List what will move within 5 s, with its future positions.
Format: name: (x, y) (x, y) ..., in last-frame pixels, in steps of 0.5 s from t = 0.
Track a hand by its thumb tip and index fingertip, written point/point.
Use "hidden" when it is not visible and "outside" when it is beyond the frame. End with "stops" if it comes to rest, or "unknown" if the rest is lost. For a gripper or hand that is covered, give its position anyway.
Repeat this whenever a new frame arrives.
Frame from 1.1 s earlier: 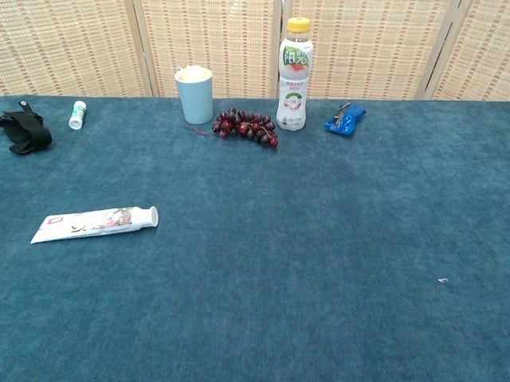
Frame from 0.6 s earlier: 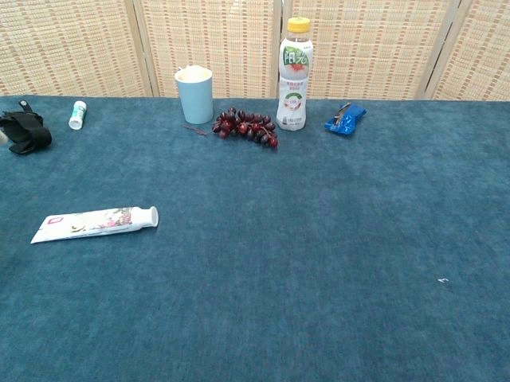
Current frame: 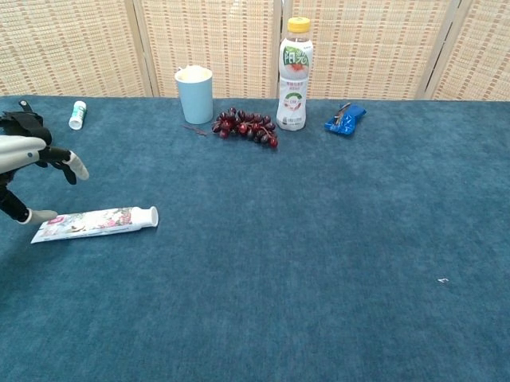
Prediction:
white floral toothpaste tube: (96, 223) (97, 225) (98, 231) (97, 232) (90, 227) (99, 193) (135, 155) (165, 142) (176, 138) (173, 137) (169, 134)
left robot hand: (56, 215)/(85, 177) (85, 233)/(103, 201) (97, 245)/(112, 217) (100, 244)/(116, 220) (94, 236)/(105, 215) (105, 200)/(113, 177) (140, 163)/(148, 137) (170, 149)/(177, 123) (182, 144)/(190, 118) (182, 143)/(188, 118) (180, 140)/(185, 117)
right robot hand: outside outside outside outside outside (508, 84)/(477, 47) (422, 102)/(379, 69) (318, 126)/(269, 97) (273, 140)/(230, 113) (274, 147)/(234, 123) (281, 149)/(240, 124)

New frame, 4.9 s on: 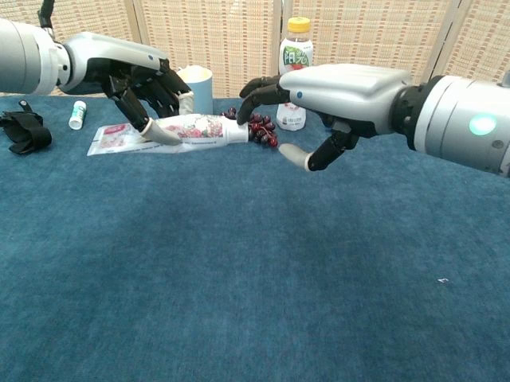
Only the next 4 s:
white floral toothpaste tube: (170, 135) (165, 130) (164, 127) (161, 117) (156, 111) (147, 125) (138, 158) (146, 194) (154, 202)
left robot hand: (180, 141)/(186, 117) (178, 136)/(182, 114) (177, 134)/(181, 112) (175, 125)/(179, 103) (175, 118)/(179, 95) (167, 133)/(171, 111) (155, 165)/(160, 146) (146, 186)/(162, 169) (114, 156)/(143, 139)
right robot hand: (280, 148)/(240, 123) (283, 152)/(243, 128) (286, 154)/(248, 132) (287, 156)/(251, 133) (282, 159)/(250, 138) (309, 133)/(271, 107) (397, 101)/(349, 69) (478, 85)/(423, 48) outside

